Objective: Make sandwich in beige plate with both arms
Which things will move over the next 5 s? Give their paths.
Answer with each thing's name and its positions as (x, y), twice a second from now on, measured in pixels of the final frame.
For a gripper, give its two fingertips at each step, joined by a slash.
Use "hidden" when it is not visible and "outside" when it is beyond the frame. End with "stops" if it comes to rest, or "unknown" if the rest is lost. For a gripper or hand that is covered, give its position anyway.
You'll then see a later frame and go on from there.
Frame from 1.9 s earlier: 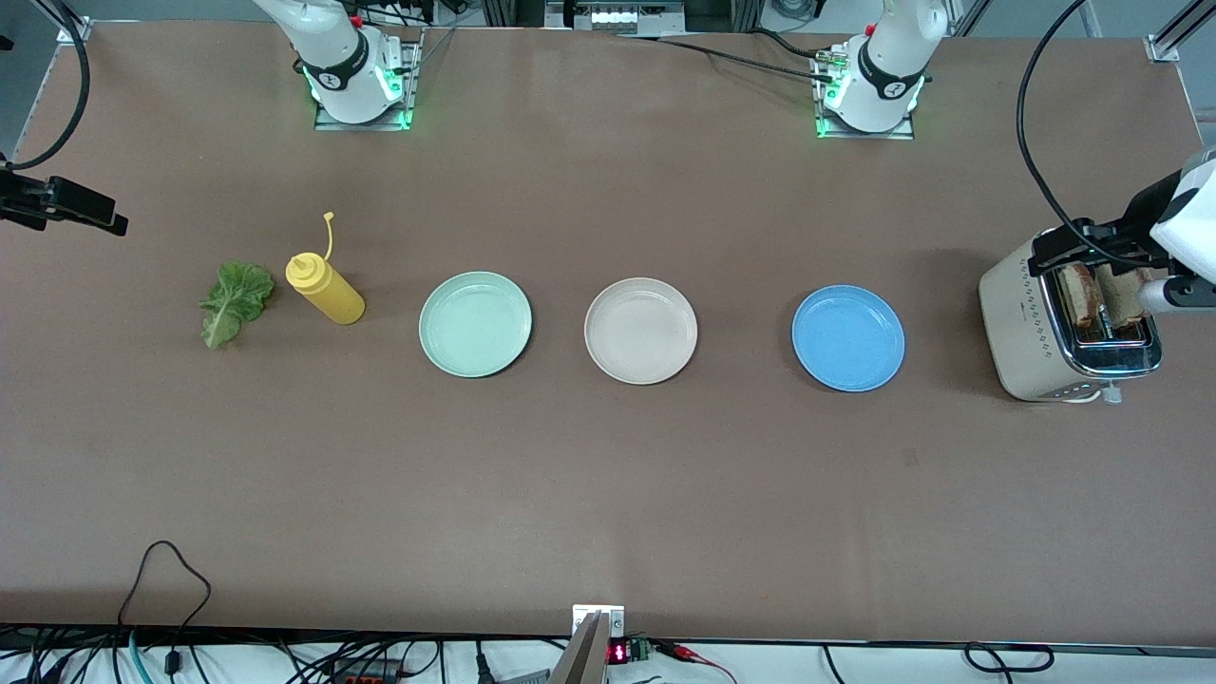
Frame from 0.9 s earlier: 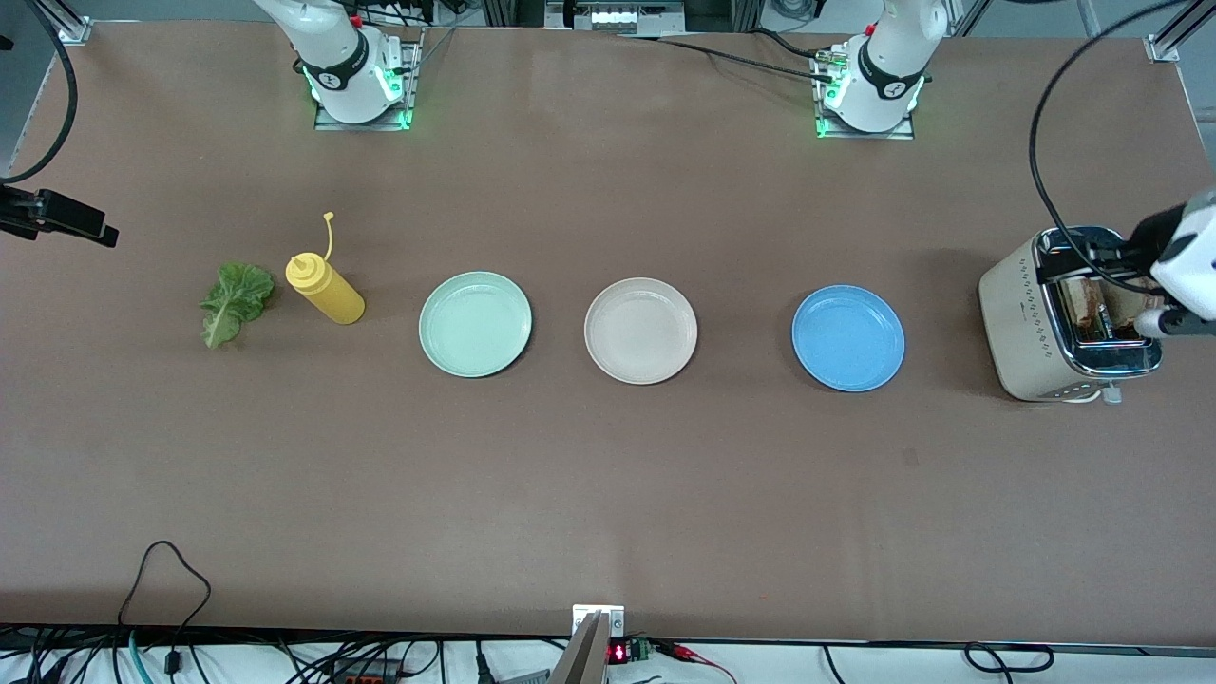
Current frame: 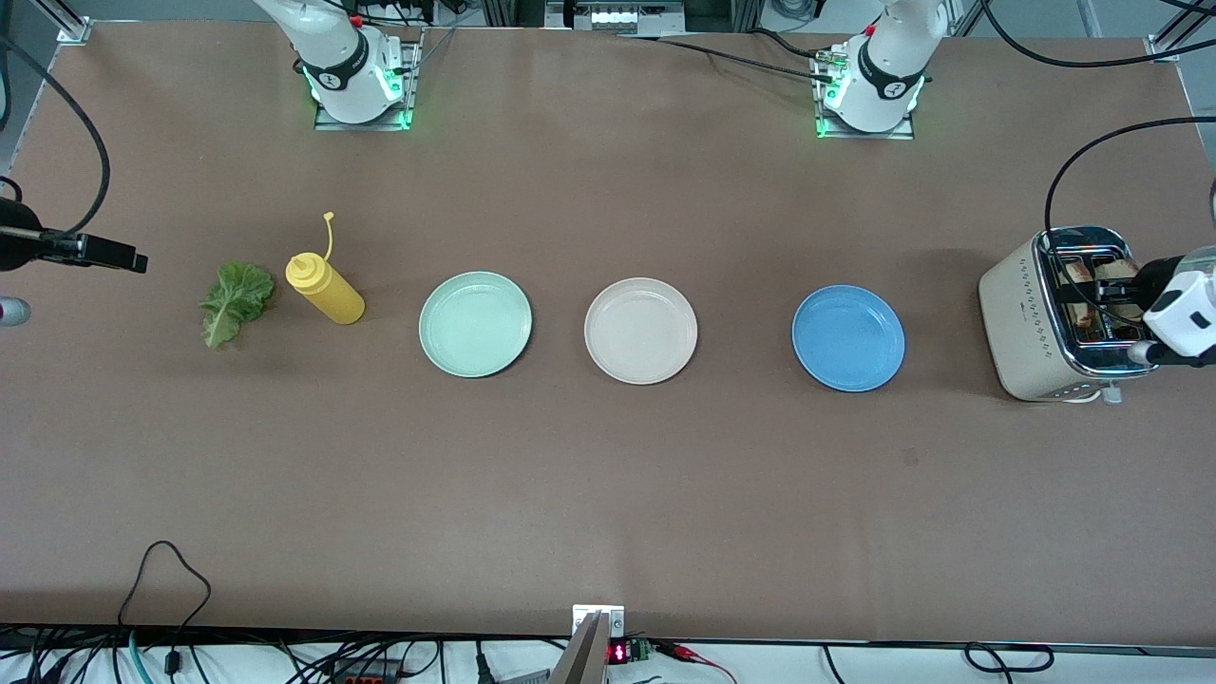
bread slice: (1077, 298) (1077, 298) (1077, 298) (1087, 299) (1099, 302) (1047, 301) (890, 297) (749, 306) (660, 311) (636, 313) (633, 317)
robot's left gripper: (1061, 296)/(1120, 295) (1059, 294)/(1110, 292) (1061, 291)/(1090, 290) (1073, 290)/(1078, 290) (1137, 269)/(1144, 269) (1080, 270)/(1087, 271) (902, 268)/(907, 271) (742, 284)/(746, 286) (655, 286)/(659, 287) (643, 299)/(647, 299) (639, 303)/(643, 304)
robot's right gripper: (75, 258)/(141, 265) (82, 264)/(146, 272) (85, 263)/(148, 271) (91, 257)/(154, 265) (93, 254)/(156, 261) (93, 254)/(156, 261) (93, 254)/(156, 261) (95, 252)/(158, 259) (95, 251)/(158, 258) (99, 257)/(158, 258) (167, 295)/(212, 281)

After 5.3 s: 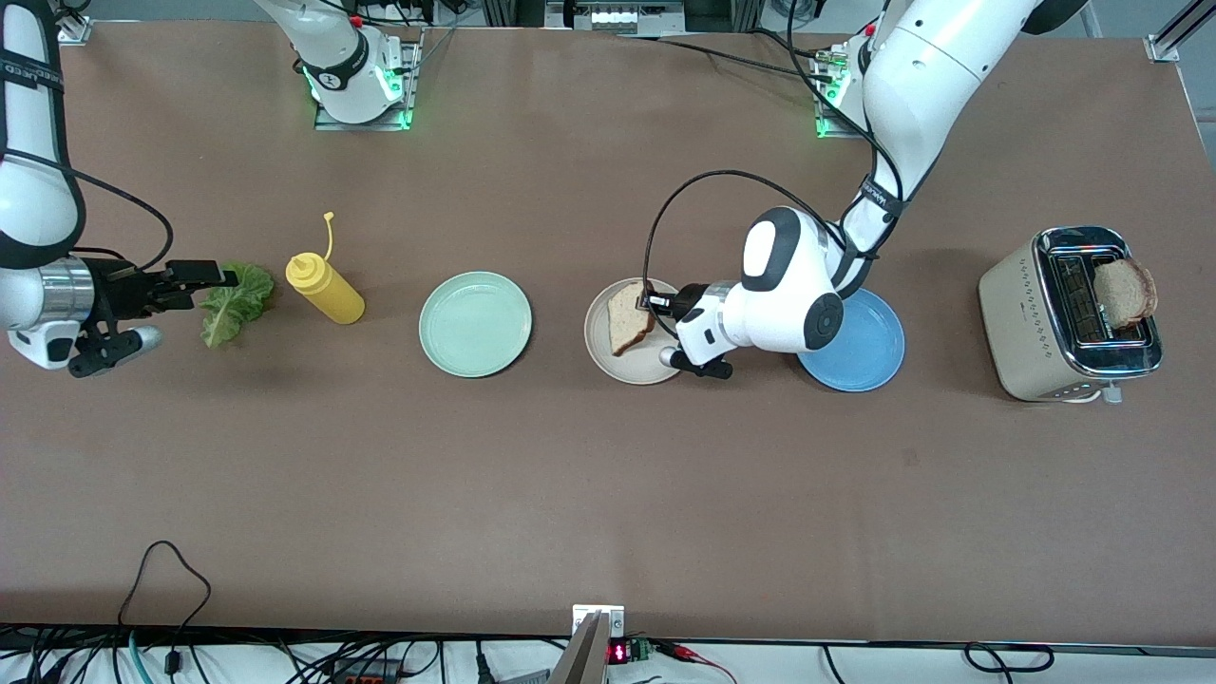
robot's left gripper: (635, 303)/(639, 304) (637, 305)/(640, 307) (638, 313)/(661, 321) (668, 322)/(706, 335) (757, 325)/(800, 343) (891, 354)/(947, 371) (1006, 338)/(1078, 350) (1030, 313)/(1105, 317) (1035, 287)/(1111, 290) (1021, 275)/(1096, 275) (1041, 277)/(1118, 276)
robot's right gripper: (191, 300)/(233, 279) (208, 307)/(239, 272) (240, 302)/(259, 257) (254, 305)/(266, 254) (267, 309)/(276, 259) (285, 317)/(294, 267) (299, 311)/(305, 261) (304, 309)/(310, 260) (311, 311)/(318, 263) (321, 316)/(328, 267) (333, 312)/(338, 277)

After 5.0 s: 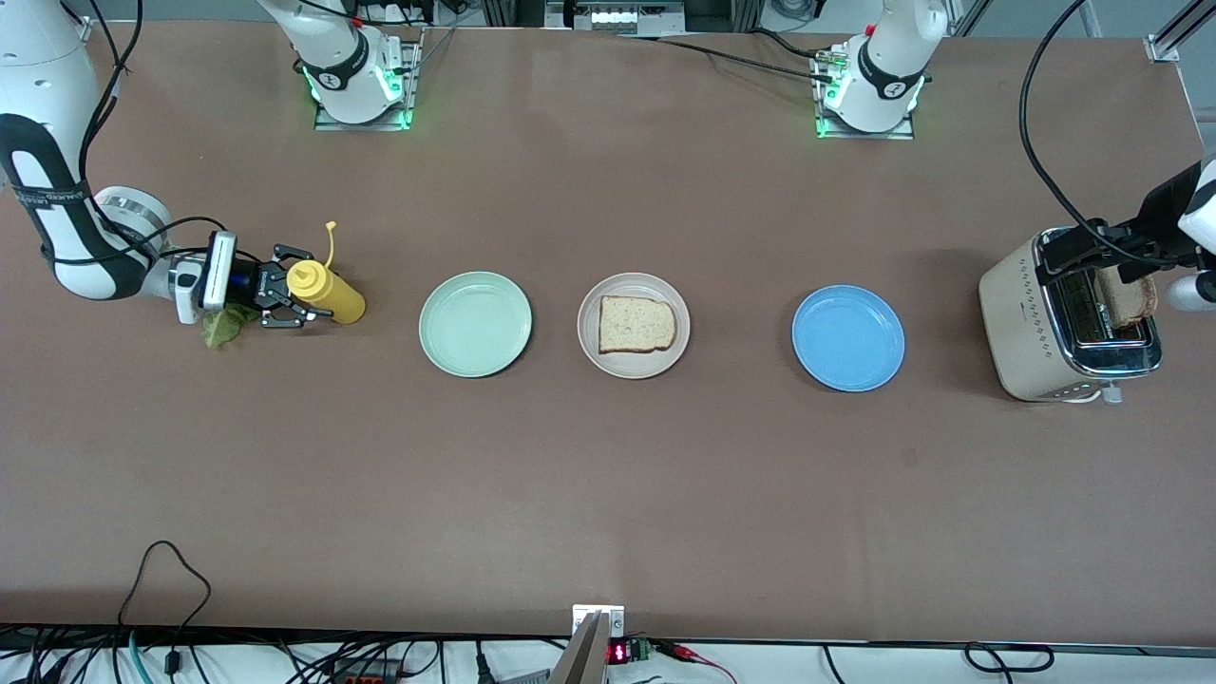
yellow mustard bottle: (327, 291) (327, 295) (331, 309) (355, 321) (396, 318) (440, 303) (489, 284) (536, 266) (563, 261) (577, 271) (565, 284)
robot's right gripper: (333, 312)/(338, 277) (335, 309)/(339, 281) (336, 330)/(342, 302) (360, 339)/(368, 311) (394, 334)/(405, 306) (439, 320)/(454, 293) (472, 299)/(490, 274) (509, 273)/(527, 251) (549, 276)/(566, 255) (563, 284)/(580, 263) (560, 288)/(577, 268)

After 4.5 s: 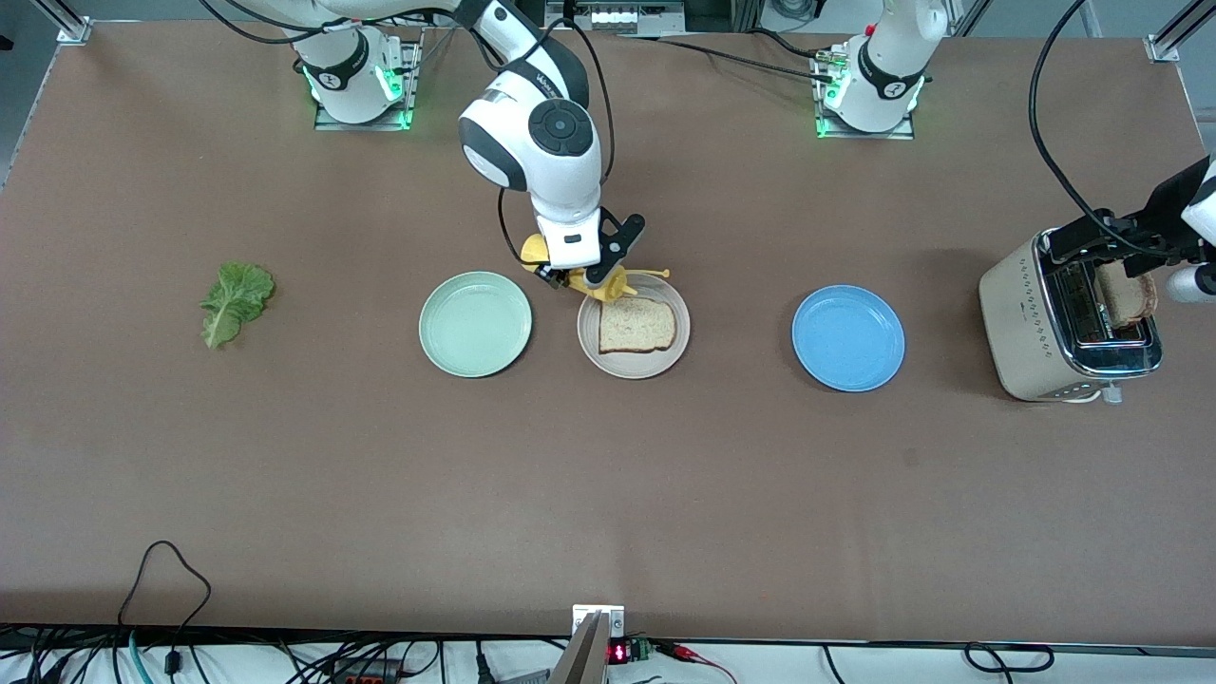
yellow mustard bottle: (578, 270) (566, 283) (555, 296) (493, 316) (396, 317) (358, 315) (333, 312) (314, 309) stops
robot's right gripper: (562, 284)/(580, 263) (560, 288)/(577, 267) (542, 303)/(560, 283) (473, 322)/(492, 301) (380, 330)/(396, 304) (324, 325)/(333, 298) (306, 323)/(313, 296) (323, 329)/(330, 304) stops

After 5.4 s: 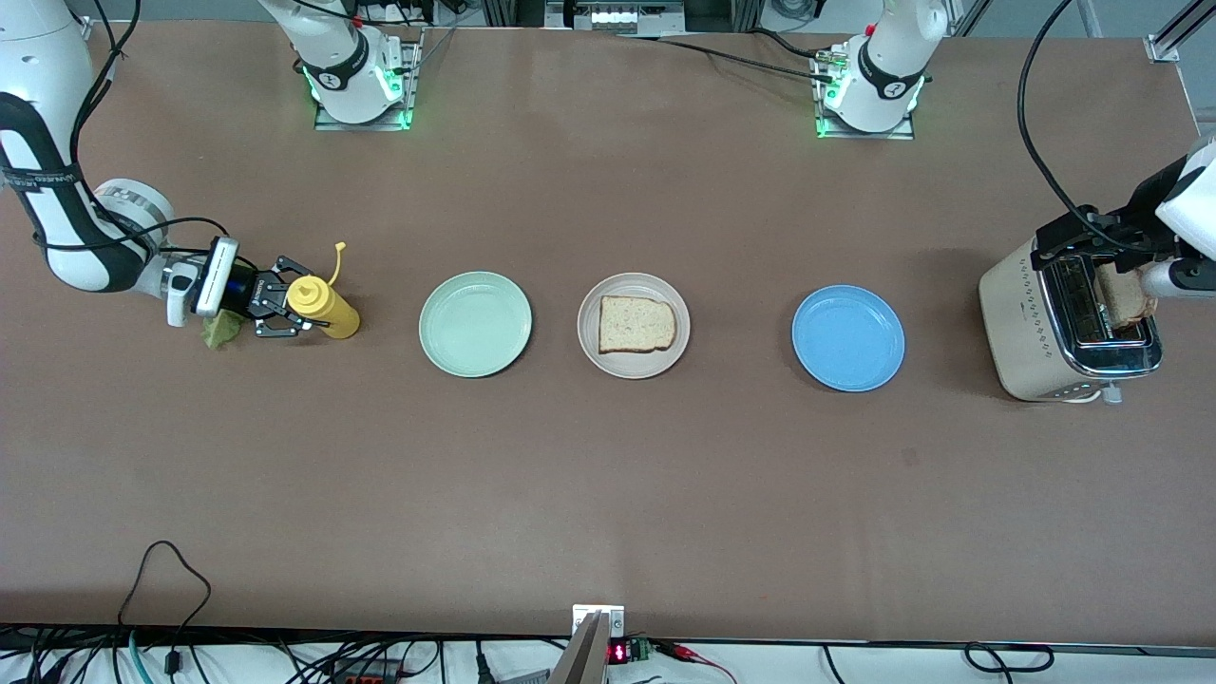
robot's right gripper: (330, 323)/(336, 299) (328, 324)/(336, 298) (322, 330)/(333, 291) (309, 329)/(321, 289) (297, 325)/(310, 283) (248, 315)/(266, 269) (204, 314)/(226, 266) (167, 305)/(191, 264) (131, 309)/(166, 283) (125, 300)/(173, 294) (142, 293)/(193, 306)

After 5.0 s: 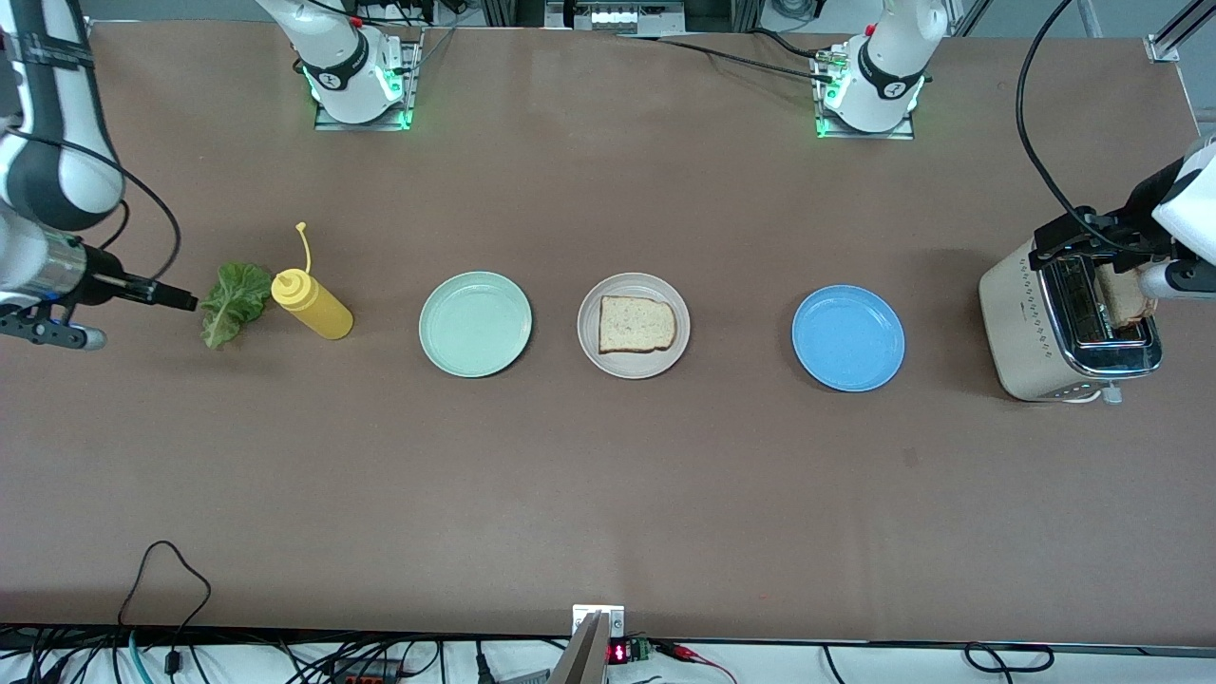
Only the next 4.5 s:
green lettuce leaf: (236, 302) (236, 302) (236, 302) (236, 302) (236, 300) (235, 299) (217, 288) (233, 269) (296, 257) (336, 249)
robot's right gripper: (139, 293)/(191, 305) (164, 305)/(210, 324) (171, 310)/(216, 329) (193, 316)/(237, 334) (201, 320)/(230, 330) (214, 325)/(218, 326) (183, 320)/(185, 320) (178, 286)/(180, 286) (219, 274)/(221, 275) (336, 286)/(338, 287)

